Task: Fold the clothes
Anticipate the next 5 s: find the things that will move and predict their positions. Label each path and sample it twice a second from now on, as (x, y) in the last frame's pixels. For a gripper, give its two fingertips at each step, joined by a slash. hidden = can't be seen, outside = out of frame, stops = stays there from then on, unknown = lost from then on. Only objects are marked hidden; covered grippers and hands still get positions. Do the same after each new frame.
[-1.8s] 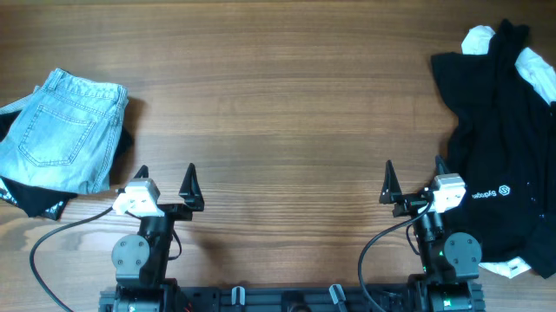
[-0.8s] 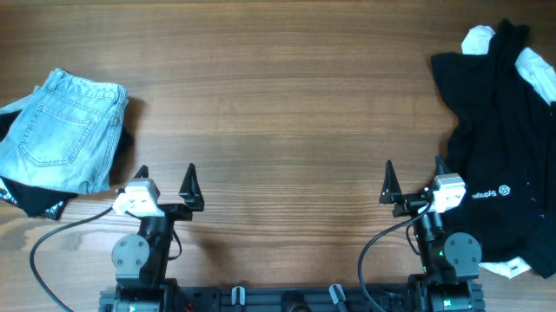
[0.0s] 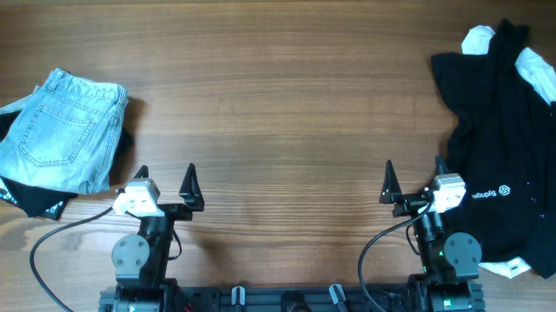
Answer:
black polo shirt: (502, 149) (499, 150) (495, 151) (493, 151) (493, 151) (492, 145) (485, 127) (462, 101) (429, 108) (396, 114) (369, 120)
white printed T-shirt: (508, 147) (507, 147) (506, 147) (505, 147) (504, 147) (499, 144) (487, 139) (483, 141) stops
robot's left gripper: (148, 166)/(191, 165) (150, 167)/(191, 164) (151, 157)/(192, 150) (152, 148)/(194, 138) (152, 148)/(194, 138) (152, 147)/(194, 136) (152, 147)/(194, 136) (152, 147)/(194, 136) (151, 141)/(193, 131) (191, 138)/(227, 132) (247, 139)/(277, 139)
robot's right gripper: (389, 161)/(436, 157) (390, 160)/(436, 158) (399, 144)/(447, 147) (401, 155)/(444, 166) (429, 191)/(434, 194) (471, 110)/(472, 110) (478, 80)/(479, 80) (375, 51)/(376, 50) (317, 45)/(362, 36) (403, 96)/(451, 109) (410, 102)/(457, 116)

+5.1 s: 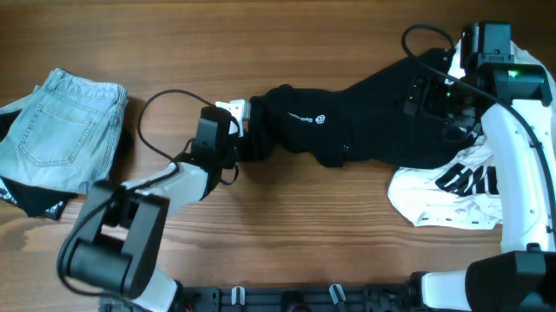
black polo shirt: (369, 120) (358, 110) (314, 98) (306, 95) (295, 98) (260, 99) (241, 99) (233, 105) (221, 115) stops
robot's left gripper: (255, 136)/(276, 137) (204, 45)/(204, 45) (162, 88)/(197, 71) (238, 117)/(272, 111) (236, 122)/(236, 122) (134, 105)/(173, 87) (184, 152)/(221, 139) (216, 156)/(220, 154) (171, 170)/(171, 170) (165, 166)/(165, 165) (165, 166)/(165, 165)
robot's right gripper: (410, 102)/(457, 116) (410, 104)/(457, 118) (410, 104)/(457, 118) (409, 105)/(456, 119) (410, 102)/(457, 116) (410, 102)/(457, 116) (408, 104)/(455, 117) (408, 104)/(455, 118) (385, 117)/(420, 125) (308, 143)/(339, 138) (314, 132)/(314, 132)

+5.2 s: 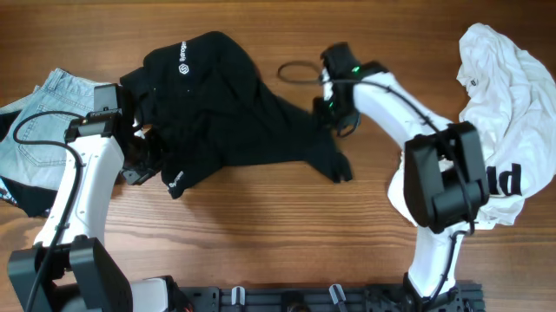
black polo shirt: (221, 115) (230, 107) (230, 107) (230, 107) (230, 107) (230, 107) (230, 107) (241, 110) (252, 112) (280, 90) (291, 18)
white printed T-shirt: (481, 142) (481, 142) (484, 143) (509, 146) stops
robot's left gripper: (165, 166)/(165, 165) (165, 161)/(165, 161) (164, 161)/(165, 160) (164, 161)/(165, 160) (164, 161)/(166, 159) (164, 161)/(165, 159) (165, 160)/(165, 160) (151, 104)/(151, 104) (88, 55)/(88, 55) (142, 19)/(142, 19) outside
robot's right gripper: (329, 116)/(329, 116) (380, 90)/(407, 100) (433, 151)/(449, 163) (507, 160)/(519, 182) (388, 116)/(412, 126) (336, 127)/(360, 135) (349, 135)/(349, 135) (439, 79)/(440, 80) (509, 48)/(510, 48) (450, 26)/(451, 26) outside

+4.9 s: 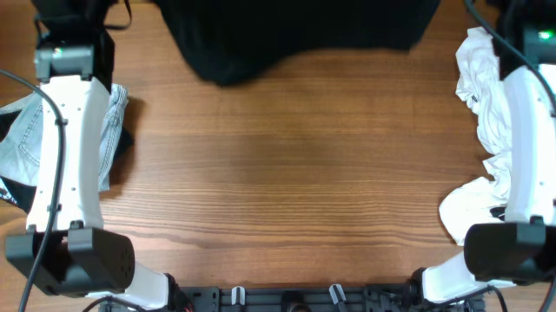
black polo shirt: (288, 9) (300, 54) (300, 103) (300, 110) (300, 99) (300, 95) stops
robot's left gripper: outside (173, 76)/(173, 76) (199, 197)/(199, 197) (204, 166)/(204, 166) (211, 114)/(211, 114) (206, 109)/(206, 109) (208, 113)/(236, 95) (238, 131)/(275, 134) (250, 129)/(258, 130) (252, 109)/(271, 111) (257, 131)/(261, 132)
robot's right gripper: outside (444, 83)/(445, 84) (434, 163)/(435, 163) (426, 150)/(427, 150) (412, 124)/(412, 124) (420, 94)/(424, 96) (413, 104)/(429, 113) (417, 135)/(418, 136) stops

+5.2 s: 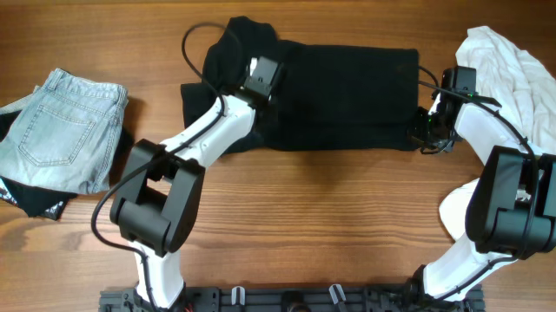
black polo shirt: (301, 94) (301, 92) (301, 94) (304, 130) (303, 143) stops
robot's left gripper: (260, 110)/(261, 110) (216, 128)/(256, 131) (218, 151)/(227, 150) (183, 190)/(183, 190) (173, 185)/(201, 180) (223, 145)/(252, 144) (219, 162)/(241, 161) (214, 117)/(221, 115) (214, 137)/(225, 132) (216, 166)/(227, 162) (216, 166)/(228, 162)
robot's right gripper: (419, 137)/(420, 137) (419, 137)/(420, 138) (420, 139)/(421, 139) (434, 175)/(435, 176) (428, 166)/(451, 178) (419, 155)/(443, 169) (419, 154)/(443, 168) (420, 151)/(443, 164) (420, 138)/(445, 152) (416, 147)/(434, 159) (419, 159)/(420, 160)

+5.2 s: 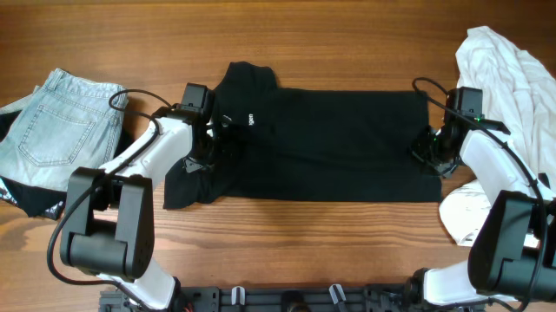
black polo shirt: (302, 144) (300, 149) (297, 155) (295, 163) (294, 166) (294, 167) (294, 168) (294, 170) (293, 173) (291, 187) (290, 195)
robot's left gripper: (216, 166)/(228, 162) (215, 168)/(226, 164) (205, 196)/(215, 193) (205, 100)/(234, 95) (205, 95)/(229, 89) (222, 91)/(222, 91) (220, 113)/(221, 113) (226, 115)/(226, 115) (222, 111)/(222, 111) (205, 170)/(205, 170) (196, 187)/(208, 184)
robot's right gripper: (420, 155)/(420, 155) (423, 148)/(431, 155) (420, 204)/(420, 204) (415, 153)/(435, 166) (413, 153)/(432, 166) (422, 108)/(444, 121) (409, 105)/(430, 117) (417, 113)/(418, 114) (424, 124)/(424, 124) (446, 164)/(447, 164) (441, 171)/(457, 179)

